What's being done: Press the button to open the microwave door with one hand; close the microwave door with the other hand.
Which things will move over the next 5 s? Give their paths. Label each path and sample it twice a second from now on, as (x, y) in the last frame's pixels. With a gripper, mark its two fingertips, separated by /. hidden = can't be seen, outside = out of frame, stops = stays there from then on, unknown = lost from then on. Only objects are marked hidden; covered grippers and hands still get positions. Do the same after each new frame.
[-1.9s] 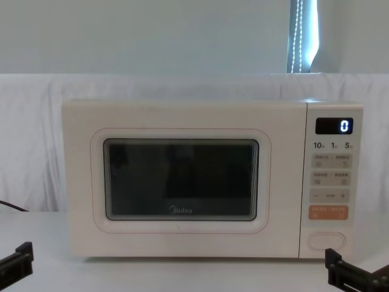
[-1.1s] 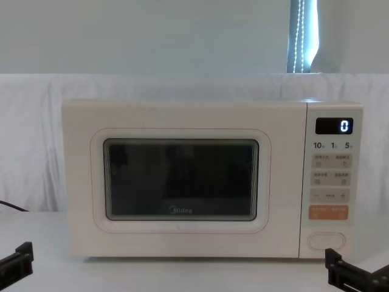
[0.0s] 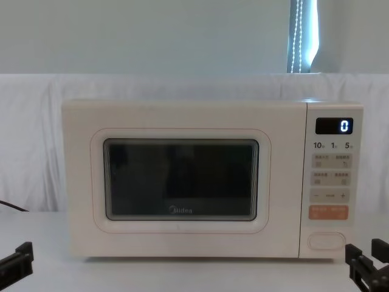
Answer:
right black gripper: (350, 248)/(376, 242) (359, 247)/(372, 245) (358, 243)/(365, 243) (350, 241)/(356, 240) (340, 239)/(346, 239) (331, 238)/(336, 237) (328, 237)/(334, 237) (326, 237)/(331, 237) stops

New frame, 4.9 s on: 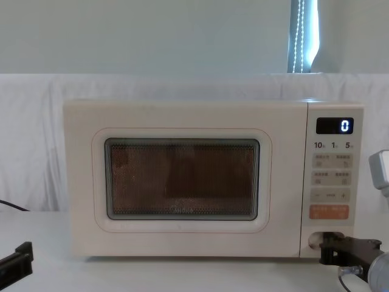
cream microwave door with dark window: (184, 179) (171, 196) (140, 207) (102, 206) stops
left black gripper: (0, 245)/(27, 245) (0, 245)/(27, 245) (0, 245)/(27, 245) (0, 245)/(27, 245) (0, 245)/(27, 245) (0, 245)/(27, 245) (0, 245)/(26, 245) (0, 245)/(19, 245) (0, 238)/(11, 238) (0, 231)/(2, 232) (12, 187)/(18, 188)
right black gripper: (325, 235)/(331, 235) (324, 234)/(330, 234) (326, 234)/(332, 234) (334, 238)/(339, 238) (341, 242)/(347, 242) (340, 241)/(350, 240) (336, 240)/(355, 239) (323, 240)/(366, 237) (320, 241)/(369, 237) (317, 242)/(373, 237) (317, 242)/(373, 237)

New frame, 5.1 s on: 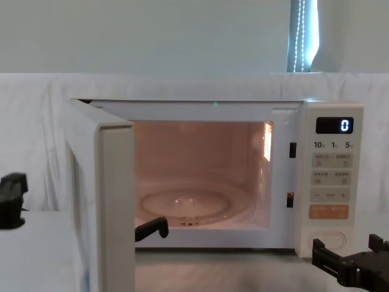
cream microwave door with dark window: (102, 206) (102, 206) (121, 207) (160, 206) (177, 199) (187, 192) (187, 186) (187, 184) (186, 182) stops
left black gripper: (15, 176)/(22, 178) (40, 133)/(47, 134) (74, 128)/(81, 129) (113, 126)/(120, 127) (153, 119)/(159, 120) (190, 124)/(197, 125) (201, 118)/(208, 119) (199, 116)/(205, 116) (195, 116)/(201, 116) (197, 115)/(203, 116) (200, 115)/(206, 116)

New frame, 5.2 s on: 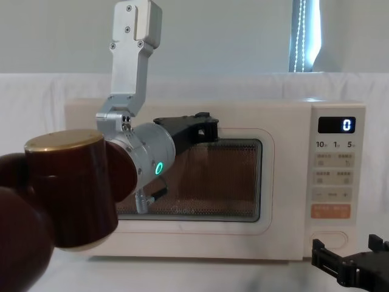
left black gripper: (201, 115)/(207, 116) (204, 116)/(210, 116) (189, 130)/(196, 131) (163, 154)/(170, 155) (136, 178)/(145, 179) (87, 219)/(95, 219) (82, 228)/(90, 228) (78, 228)/(97, 228) (68, 226)/(110, 226) (60, 227)/(118, 227) (60, 227)/(118, 227)

